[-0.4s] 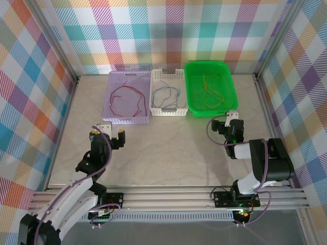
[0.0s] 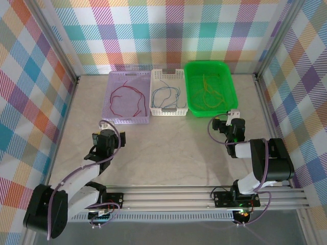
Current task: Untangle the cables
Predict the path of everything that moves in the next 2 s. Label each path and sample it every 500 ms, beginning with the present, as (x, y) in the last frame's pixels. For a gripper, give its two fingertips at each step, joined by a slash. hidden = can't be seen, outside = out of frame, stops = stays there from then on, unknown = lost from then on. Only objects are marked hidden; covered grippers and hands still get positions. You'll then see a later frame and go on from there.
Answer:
robot's left gripper: (100, 133)/(119, 133) (102, 128)/(120, 128) (102, 124)/(119, 122) stops

